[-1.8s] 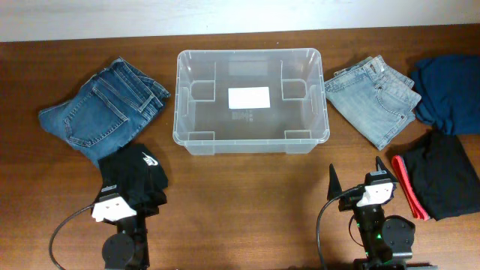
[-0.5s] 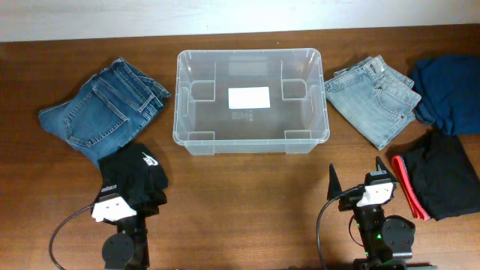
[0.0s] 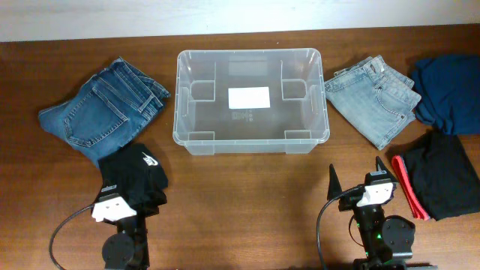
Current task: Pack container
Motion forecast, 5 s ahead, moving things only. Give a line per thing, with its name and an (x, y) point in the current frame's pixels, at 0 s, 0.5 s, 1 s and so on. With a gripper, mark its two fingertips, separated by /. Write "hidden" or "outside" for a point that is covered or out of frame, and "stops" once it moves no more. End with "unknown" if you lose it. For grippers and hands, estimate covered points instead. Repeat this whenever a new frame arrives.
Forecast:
right gripper: (331, 164)/(377, 157) (331, 164)/(377, 157) (375, 141)/(414, 137) (419, 119)/(450, 118) (453, 100)/(478, 98) (444, 96)/(469, 81) (435, 98)/(457, 77) (420, 110)/(444, 91) (410, 111)/(431, 95) (400, 111)/(419, 98) (392, 118)/(408, 108)

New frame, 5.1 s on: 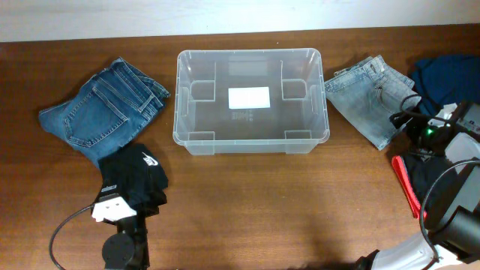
light blue folded jeans: (373, 99) (373, 99) (372, 98) (370, 95) (367, 91) (367, 91) (366, 90) (365, 89) (368, 82) (373, 72) (384, 51)
right gripper: (391, 119)/(406, 110) (376, 113)/(391, 102) (379, 114)/(390, 106) (382, 115)/(390, 107) (381, 110)/(389, 104) (376, 107)/(386, 99) (370, 104)/(380, 96) (368, 109)/(375, 103) (373, 101)/(379, 96) (381, 86)/(385, 81) (390, 54)/(395, 49)

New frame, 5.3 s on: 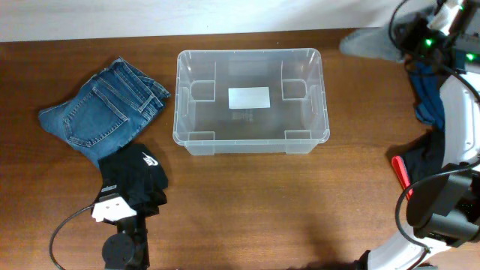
light blue folded jeans: (391, 39) (354, 19) (329, 15) (314, 19) (305, 27) (300, 34) (296, 40) (292, 45) (285, 68) (280, 69) (279, 63)
right gripper: (396, 35)/(401, 29) (355, 18)/(360, 13) (317, 21)/(321, 15) (288, 29)/(292, 24) (274, 35)/(278, 30) (269, 39)/(273, 35) (265, 46)/(270, 41) (262, 53)/(267, 48) (261, 67)/(266, 63) (256, 66)/(261, 63) (254, 63)/(259, 60)

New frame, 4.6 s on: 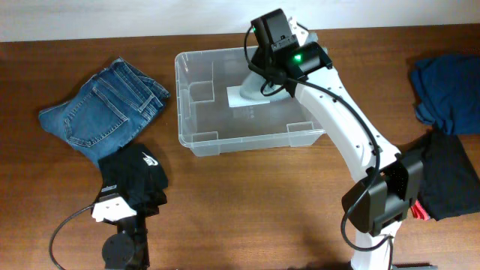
light blue folded jeans: (279, 67) (279, 62) (281, 57) (285, 60) (287, 65) (283, 78) (281, 88) (281, 92) (281, 96) stops
right gripper: (255, 65)/(260, 62) (253, 63)/(259, 59) (252, 61)/(257, 57) (253, 65)/(258, 61) (255, 69)/(260, 65) (262, 73)/(268, 69) (272, 78)/(276, 72) (281, 86)/(282, 74) (291, 94)/(289, 75) (309, 94)/(306, 71) (334, 89)/(332, 66)

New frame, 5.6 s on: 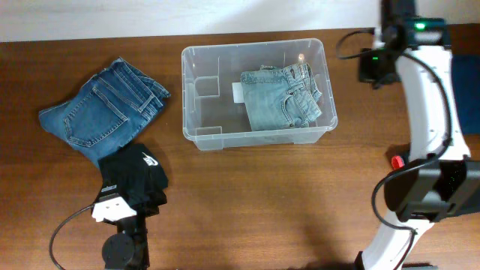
black garment with red waistband: (437, 177) (437, 177) (437, 177) (437, 177) (437, 177) (437, 177) (438, 177) (438, 178) (440, 174) (443, 170) (415, 115)
right gripper: (363, 83)/(363, 59) (411, 97)/(417, 75) (419, 105)/(429, 84) (407, 122)/(419, 100) (392, 138)/(407, 121) (387, 143)/(403, 127) (390, 149)/(402, 137) (394, 155)/(401, 147) (398, 149)/(404, 142) (403, 140)/(408, 134) (390, 102)/(395, 98)

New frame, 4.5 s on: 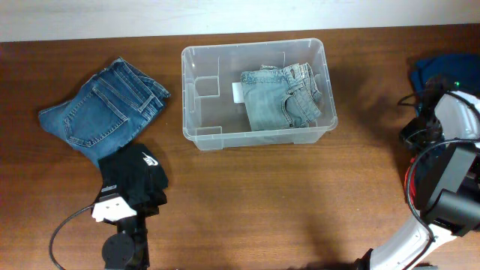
black garment with red waistband: (443, 170) (415, 115) (388, 60) (338, 32) (301, 45) (281, 67) (278, 87) (278, 92) (279, 96) (276, 90) (266, 51)
right gripper: (403, 140)/(408, 134) (390, 102)/(395, 98) (377, 65)/(382, 61) (342, 46)/(346, 42) (315, 55)/(318, 50) (301, 72)/(304, 66) (297, 86)/(298, 80) (295, 92)/(297, 86) (294, 98)/(296, 92) (291, 89)/(293, 83) (284, 47)/(286, 41)

